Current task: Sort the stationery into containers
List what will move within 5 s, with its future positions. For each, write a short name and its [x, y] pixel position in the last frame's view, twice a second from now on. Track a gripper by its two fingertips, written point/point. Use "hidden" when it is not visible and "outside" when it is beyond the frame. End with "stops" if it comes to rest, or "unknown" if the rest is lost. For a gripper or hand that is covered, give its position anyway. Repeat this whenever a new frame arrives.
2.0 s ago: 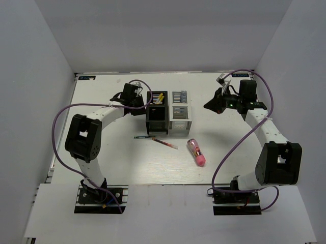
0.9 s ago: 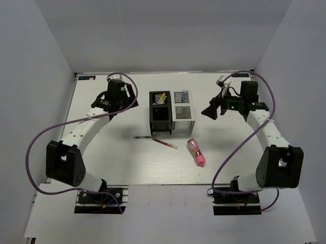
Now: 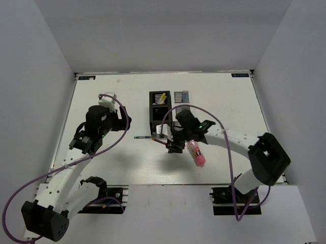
red pen: [165, 143] [165, 143] [165, 143] [165, 144] [166, 146] [165, 121] [160, 116] [157, 112] [165, 109] [165, 110] [165, 112]
robot's left gripper: [115, 118]/[131, 118] [115, 119]/[130, 120] [115, 119]/[131, 120] [117, 119]/[132, 121] [119, 121]/[133, 123] [121, 123]/[134, 125] [122, 126]/[136, 128] [123, 127]/[135, 129] [129, 129]/[140, 132] [132, 130]/[142, 134] [140, 128]/[148, 133]
robot's right gripper: [168, 152]/[168, 143] [160, 143]/[162, 135] [160, 146]/[162, 139] [162, 145]/[162, 144] [164, 151]/[164, 150] [163, 120]/[163, 119] [154, 115]/[154, 114] [150, 111]/[149, 110] [154, 116]/[152, 104] [170, 104]/[170, 104] [187, 132]/[184, 114]

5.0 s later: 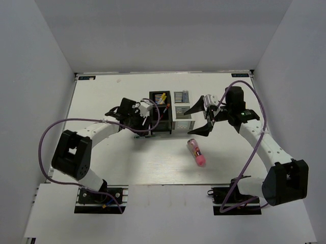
robot's left gripper: [140, 128]/[148, 133] [141, 130]/[148, 137] [139, 134]/[145, 139] [137, 136]/[142, 141] [137, 134]/[141, 138] [134, 129]/[141, 135] [135, 127]/[141, 136] [137, 128]/[142, 138] [141, 129]/[145, 138] [138, 136]/[141, 143] [139, 139]/[140, 140]
robot's right gripper: [187, 132]/[184, 114] [191, 134]/[188, 116] [192, 135]/[189, 118] [193, 137]/[189, 120] [194, 139]/[190, 121] stops

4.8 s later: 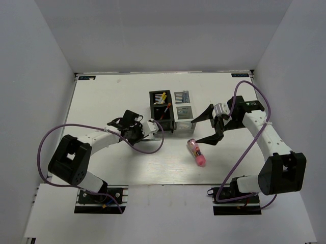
green pen: [149, 140] [149, 140] [149, 140] [149, 139] [151, 140] [163, 121] [169, 102] [168, 101] [166, 110] [165, 113] [165, 113]
robot's left gripper: [138, 139]/[139, 141] [139, 136]/[142, 143] [140, 138]/[143, 145] [142, 142]/[142, 142] [145, 142]/[145, 142] [157, 131]/[157, 131] [167, 101]/[167, 101] [165, 106]/[165, 106] [159, 102]/[169, 113] [157, 90]/[168, 104] [134, 111]/[148, 122]
robot's right gripper: [195, 141]/[191, 122] [195, 141]/[191, 123] [195, 141]/[191, 123] [195, 142]/[191, 124] [194, 141]/[191, 125] [192, 133]/[192, 133] [193, 133]/[193, 133] [193, 134]/[193, 134] [195, 143]/[191, 125] [195, 137]/[192, 124] [198, 128]/[203, 121]

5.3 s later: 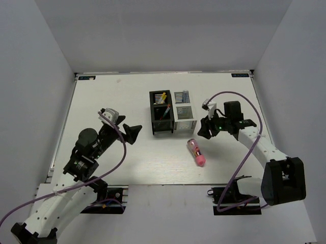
pink-capped tube: [197, 152] [196, 154] [196, 154] [196, 156] [188, 140] [185, 119] [184, 101] [186, 106] [186, 109] [187, 111] [186, 112]
robot's left gripper: [126, 116]/[141, 125] [126, 119]/[142, 127] [127, 120]/[142, 128] [127, 119]/[142, 128] [127, 119]/[142, 128] [127, 119]/[142, 128] [126, 119]/[142, 128] [127, 119]/[142, 128] [129, 121]/[144, 129] [128, 125]/[142, 130] [126, 124]/[142, 128]
robot's right gripper: [198, 134]/[203, 128] [191, 148]/[200, 139] [189, 150]/[197, 142] [189, 152]/[194, 145] [182, 139]/[185, 130] [179, 120]/[183, 110] [179, 99]/[184, 90] [181, 105]/[186, 97] [182, 108]/[189, 96] [201, 105]/[201, 105] [198, 120]/[198, 120]

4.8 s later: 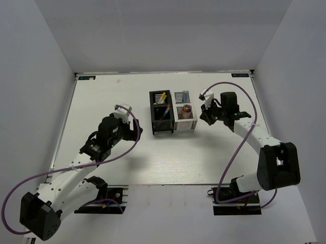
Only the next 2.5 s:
robot's left gripper: [127, 125]/[142, 129] [126, 124]/[142, 129] [126, 124]/[141, 129] [125, 124]/[141, 128] [121, 119]/[137, 124] [119, 118]/[136, 124]
robot's right gripper: [200, 117]/[200, 117] [196, 121]/[196, 121] [194, 120]/[194, 120] [200, 117]/[202, 116] [200, 117]/[213, 106] [202, 119]/[215, 107]

